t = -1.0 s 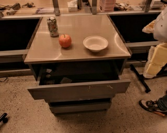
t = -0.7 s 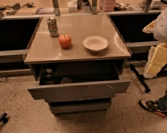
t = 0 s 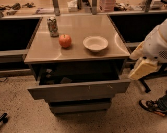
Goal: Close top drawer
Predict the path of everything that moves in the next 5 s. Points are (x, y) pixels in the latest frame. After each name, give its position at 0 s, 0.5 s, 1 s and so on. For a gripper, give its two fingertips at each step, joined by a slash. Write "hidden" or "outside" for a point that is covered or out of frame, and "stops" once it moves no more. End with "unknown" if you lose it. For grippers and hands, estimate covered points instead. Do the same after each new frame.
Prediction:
gray drawer: (79, 82) (79, 82) (79, 82) (79, 82) (79, 82) (79, 82) (79, 82) (78, 79) (78, 74) stops
robot gripper with yellow fingers: (130, 57)/(129, 78) (113, 81)/(112, 85) (103, 93)/(102, 96) (97, 101)/(96, 103) (97, 101)/(96, 104) (93, 97)/(93, 99) (91, 90)/(90, 92) (89, 83)/(89, 86) (88, 77)/(88, 80) (89, 79)/(89, 82) (90, 85)/(89, 87)

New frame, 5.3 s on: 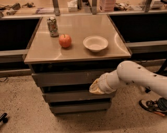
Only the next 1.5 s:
robot gripper with yellow fingers: (90, 88)/(89, 91) (90, 88)/(89, 91) (90, 88)/(89, 91) (90, 85)/(89, 95)

